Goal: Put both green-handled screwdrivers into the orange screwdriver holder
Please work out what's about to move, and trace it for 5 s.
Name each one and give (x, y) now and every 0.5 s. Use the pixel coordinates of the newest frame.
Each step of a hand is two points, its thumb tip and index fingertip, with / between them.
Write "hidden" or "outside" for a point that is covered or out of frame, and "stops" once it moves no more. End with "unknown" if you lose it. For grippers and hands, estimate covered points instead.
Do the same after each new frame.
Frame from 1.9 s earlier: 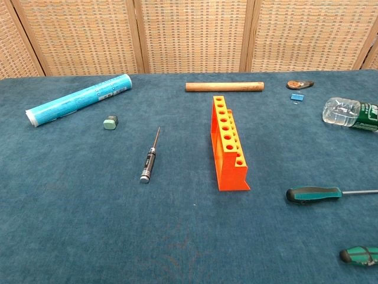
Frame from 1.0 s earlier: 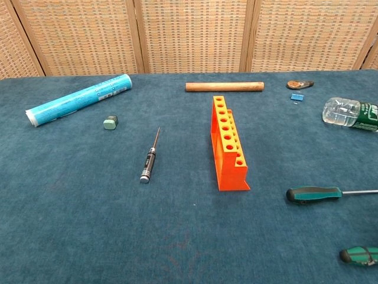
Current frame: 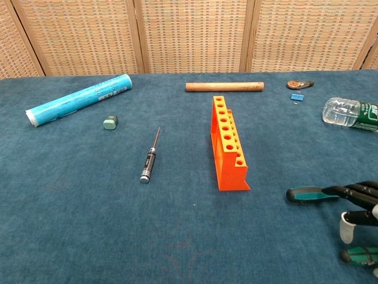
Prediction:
green and black contoured-handle screwdriver: (363, 256) (364, 259) (363, 244) (375, 151) (322, 80) (242, 45) (234, 51) (234, 62) (240, 67) (241, 74) (242, 69)
five-fingered robot hand: (376, 273)/(347, 241) (373, 270)/(355, 246) (368, 257)/(351, 232) (377, 153)/(370, 127) (329, 73)/(311, 45) (246, 21)/(246, 0) (237, 28)/(240, 7) (236, 46)/(238, 25) (242, 53)/(242, 32) (243, 62)/(242, 42) (244, 59)/(244, 38)

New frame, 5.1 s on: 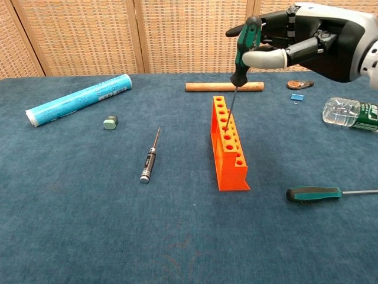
green and black contoured-handle screwdriver: (242, 68) (243, 72) (247, 79) (245, 90) (241, 110) (233, 134) stops
five-fingered robot hand: (245, 59)/(245, 38) (246, 64)/(242, 45) (250, 67)/(245, 49) (249, 79)/(243, 61) (245, 102)/(239, 82) (234, 132)/(229, 111) (234, 133)/(227, 113) (242, 121)/(225, 97) (321, 163)/(293, 124) (321, 200)/(298, 166) (316, 203)/(298, 177)

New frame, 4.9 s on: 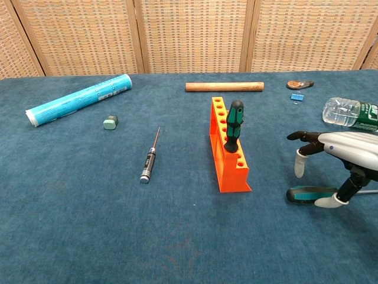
teal-green ribbed-handle screwdriver: (327, 194) (327, 194) (327, 193) (315, 168) (292, 93) (275, 43) (257, 47) (241, 51) (232, 52) (229, 54) (229, 61)
five-fingered robot hand: (317, 203)/(299, 176) (309, 205)/(294, 183) (308, 204)/(297, 185) (302, 175)/(291, 155) (300, 83)/(295, 62) (279, 27)/(279, 3) (260, 28)/(261, 1) (242, 31)/(246, 2) (232, 35)/(237, 5) (229, 37)/(235, 7) (228, 44)/(234, 14)

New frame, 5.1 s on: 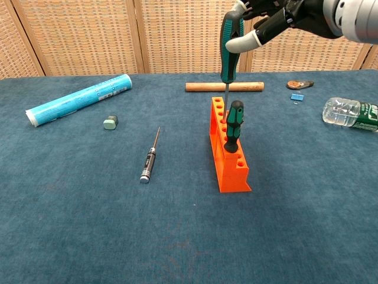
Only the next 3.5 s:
teal-green ribbed-handle screwdriver: (229, 63) (226, 86) (225, 98) (224, 107) stops
five-fingered robot hand: (228, 46)/(233, 16) (226, 72)/(228, 43) (224, 83)/(227, 57) (223, 93)/(226, 67) (224, 96)/(225, 70) (223, 102)/(222, 72) (235, 93)/(226, 58) (284, 65)/(265, 6)

